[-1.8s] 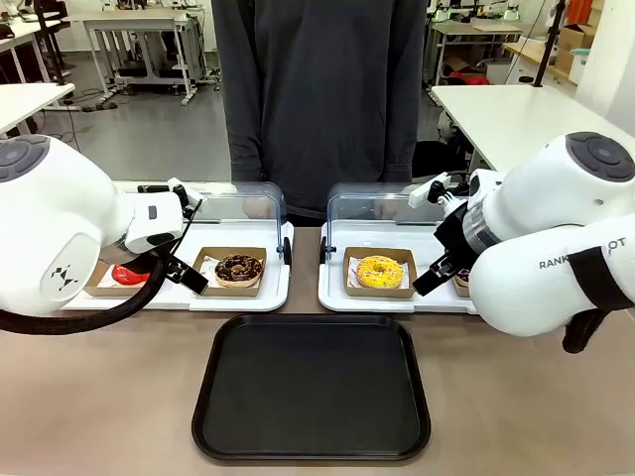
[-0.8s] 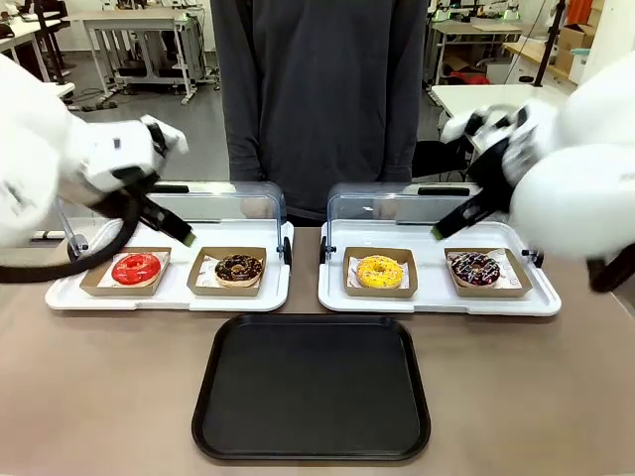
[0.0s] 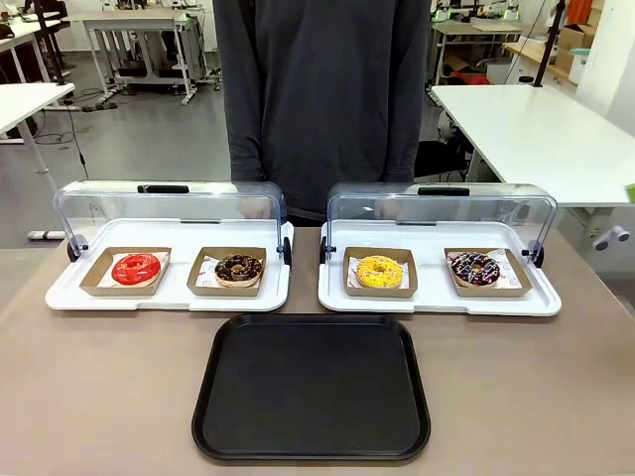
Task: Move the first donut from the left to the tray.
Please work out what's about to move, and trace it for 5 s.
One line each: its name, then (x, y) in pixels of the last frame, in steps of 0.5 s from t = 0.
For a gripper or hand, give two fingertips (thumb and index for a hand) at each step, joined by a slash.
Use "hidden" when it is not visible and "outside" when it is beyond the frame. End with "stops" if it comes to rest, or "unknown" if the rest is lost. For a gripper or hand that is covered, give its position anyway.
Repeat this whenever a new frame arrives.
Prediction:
human hand on the left: (264, 215)/(255, 224) (267, 215)/(258, 224) (266, 215)/(257, 224) (265, 215)/(256, 224) (265, 215)/(256, 224) (266, 215)/(257, 224) (266, 215)/(257, 224) (266, 215)/(257, 224) (265, 215)/(256, 224) (202, 177)/(193, 195) (137, 144)/(129, 174)

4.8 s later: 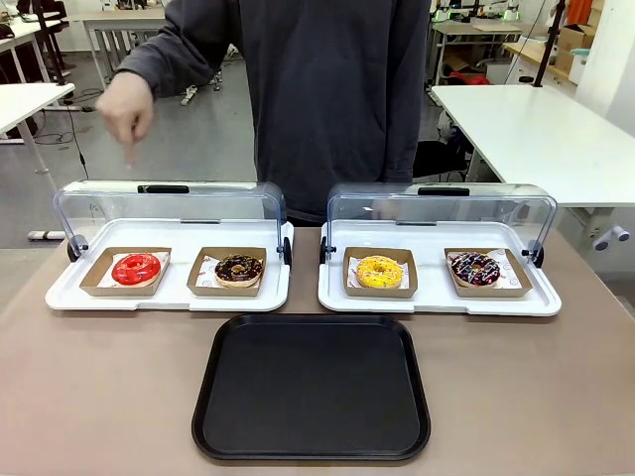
left gripper: outside outside outside outside outside (27, 185)/(11, 226) (68, 236)/(50, 283) (92, 246)/(76, 292) (100, 245)/(86, 287) (102, 250)/(86, 291) (103, 255)/(87, 294)
human hand on the left: (139, 138)/(130, 166) (135, 154)/(127, 185) (133, 156)/(127, 189) (132, 156)/(127, 189) (132, 157)/(127, 189) (135, 157)/(128, 189) stops
human hand on the right: (376, 215)/(384, 224) (370, 215)/(378, 224) (362, 214)/(370, 223) (361, 214)/(369, 223) (370, 214)/(378, 223) (378, 215)/(386, 224) stops

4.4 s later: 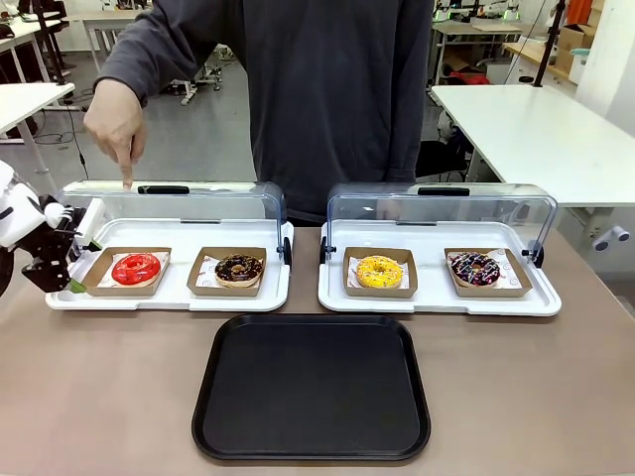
red glazed donut in cardboard box: (128, 271) (128, 271) (128, 271) (128, 270) (129, 269) (130, 267) (131, 266) (132, 264) (136, 253) (158, 252) (191, 260)
left gripper: (101, 249)/(85, 291) (103, 254)/(87, 294) (105, 260)/(89, 297) (106, 265)/(91, 299) (105, 270)/(94, 296) (105, 275)/(97, 294) (105, 275)/(99, 291) (106, 271)/(100, 287) (108, 262)/(102, 277) (128, 264)/(124, 279) (161, 275)/(158, 291)
human hand on the left: (135, 161)/(128, 189) (135, 161)/(128, 189) (135, 161)/(129, 189) (135, 162)/(129, 189) (135, 162)/(129, 189) (135, 162)/(129, 189) (190, 174)/(181, 191) (248, 201)/(238, 210) (263, 214)/(254, 223) (265, 214)/(256, 223) (268, 213)/(260, 222)

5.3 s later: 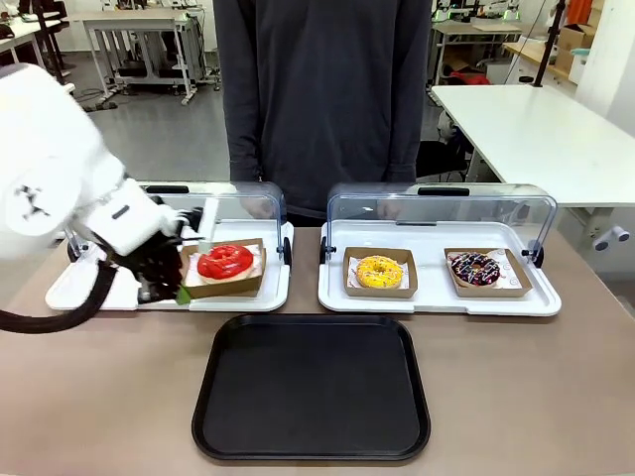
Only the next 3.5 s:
red glazed donut in cardboard box: (221, 268) (276, 311) (320, 349) (324, 363) stops
left gripper: (189, 287)/(189, 302) (243, 331)/(242, 347) (287, 370)/(286, 387) (292, 386)/(291, 406) (293, 381)/(293, 410) (287, 369)/(288, 411) (264, 357)/(261, 402) (254, 356)/(249, 402)

